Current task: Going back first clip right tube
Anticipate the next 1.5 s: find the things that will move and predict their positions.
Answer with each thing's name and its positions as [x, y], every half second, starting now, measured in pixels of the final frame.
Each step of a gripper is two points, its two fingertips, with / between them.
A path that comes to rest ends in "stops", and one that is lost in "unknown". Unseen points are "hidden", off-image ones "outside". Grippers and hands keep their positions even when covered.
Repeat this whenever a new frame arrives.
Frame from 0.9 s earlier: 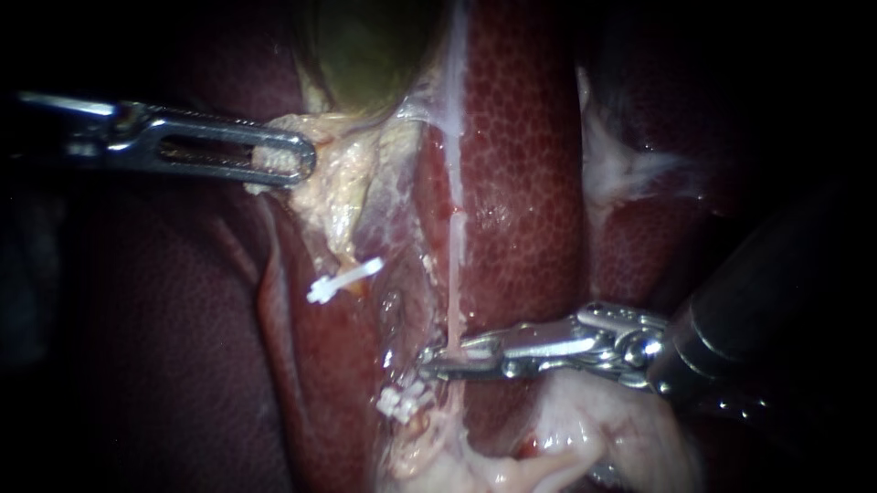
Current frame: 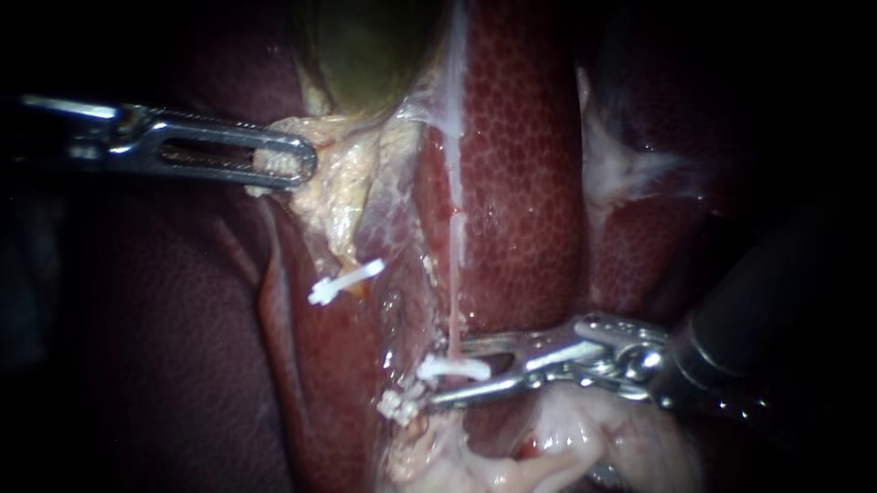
pale fatty duct tissue: [334, 185] [335, 185] [343, 189] [362, 200]
white plastic clip: [344, 282] [345, 282] [358, 285] [386, 289]
left gripper: [317, 159]/[311, 167] [318, 159]/[312, 167] [334, 166]/[328, 174] [377, 196]/[370, 204]
right gripper: [438, 349]/[426, 403] [493, 292]/[495, 365] [529, 248]/[535, 332] [534, 246]/[541, 331]

